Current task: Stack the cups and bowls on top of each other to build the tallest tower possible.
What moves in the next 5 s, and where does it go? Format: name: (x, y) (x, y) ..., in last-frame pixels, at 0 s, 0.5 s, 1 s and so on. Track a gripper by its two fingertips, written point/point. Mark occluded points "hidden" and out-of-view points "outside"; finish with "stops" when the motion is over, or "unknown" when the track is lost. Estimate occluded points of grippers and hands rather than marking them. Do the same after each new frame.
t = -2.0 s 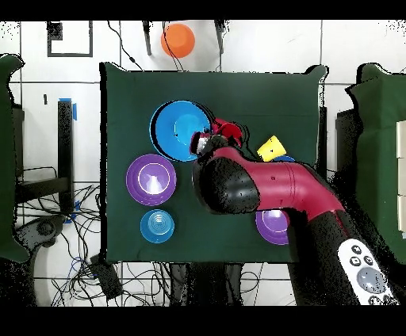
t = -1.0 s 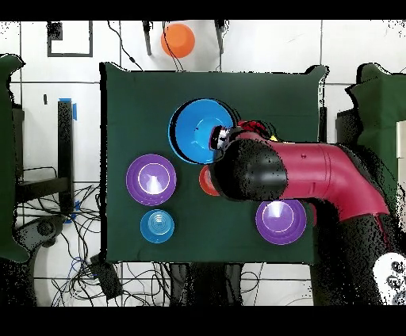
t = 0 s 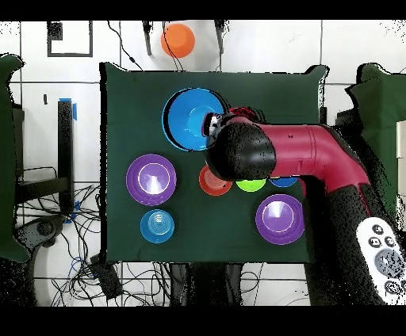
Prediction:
large blue bowl: (194, 119) (194, 127) (193, 125) (194, 110) (185, 87) (172, 72) (177, 75) (181, 77) stops
gripper: (225, 118)/(226, 118) (221, 125)/(221, 125) (220, 123)/(220, 123) (221, 110)/(221, 110) (215, 85)/(216, 85) (197, 65)/(197, 65) (203, 72)/(203, 72) (208, 75)/(208, 75) stops

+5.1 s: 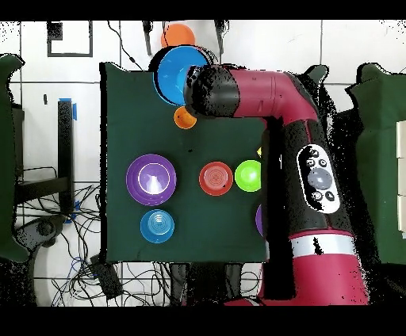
large blue bowl: (183, 76) (184, 80) (192, 86) (195, 90) (197, 92) (197, 93) (196, 93) (186, 98) (175, 96) (176, 94) (178, 91)
gripper: (211, 75)/(211, 75) (213, 79)/(213, 80) (221, 86)/(221, 86) (224, 89)/(225, 90) (224, 91)/(224, 91) (225, 92)/(225, 92) (223, 92)/(223, 92) (210, 95)/(211, 95) (198, 93)/(199, 93) (199, 91)/(199, 91) (204, 89)/(204, 89)

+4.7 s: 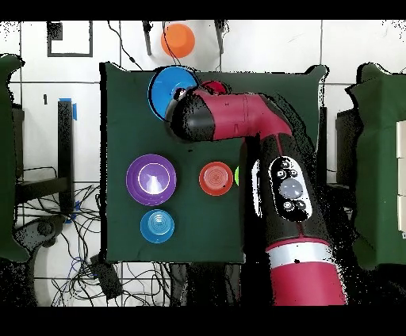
large blue bowl: (176, 94) (180, 89) (183, 87) (184, 89) (184, 94) (183, 100) (183, 106) (184, 110) (184, 113) (185, 111) (188, 111)
gripper: (200, 91)/(200, 91) (204, 89)/(204, 89) (208, 85)/(208, 85) (209, 88)/(209, 88) (209, 91)/(209, 91) (208, 97)/(208, 98) (209, 104)/(209, 104) (210, 110)/(210, 110) (209, 112)/(210, 112) (210, 111)/(210, 111) (212, 110)/(212, 110)

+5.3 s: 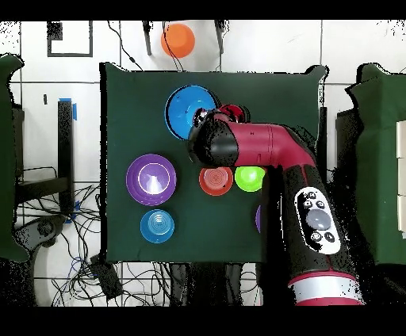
large blue bowl: (192, 113) (193, 118) (192, 120) (191, 114) (191, 106) (187, 100) (174, 100) (166, 101) (165, 102) (174, 98) (176, 97)
gripper: (217, 112)/(218, 113) (218, 119)/(219, 119) (214, 120)/(215, 120) (215, 115)/(216, 115) (216, 106)/(217, 106) (212, 102)/(213, 102) (201, 101)/(201, 101) (191, 105)/(192, 105) (192, 104)/(192, 104) (201, 101)/(201, 101) (203, 101)/(203, 101)

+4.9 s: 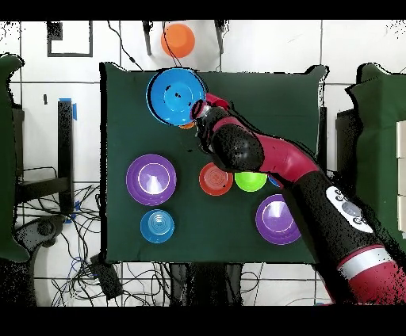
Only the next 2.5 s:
large blue bowl: (176, 97) (176, 98) (176, 102) (176, 110) (177, 110) (184, 106)
gripper: (203, 101)/(203, 101) (203, 102)/(203, 102) (202, 107)/(202, 107) (202, 115)/(203, 115) (203, 115)/(203, 115) (210, 110)/(210, 110)

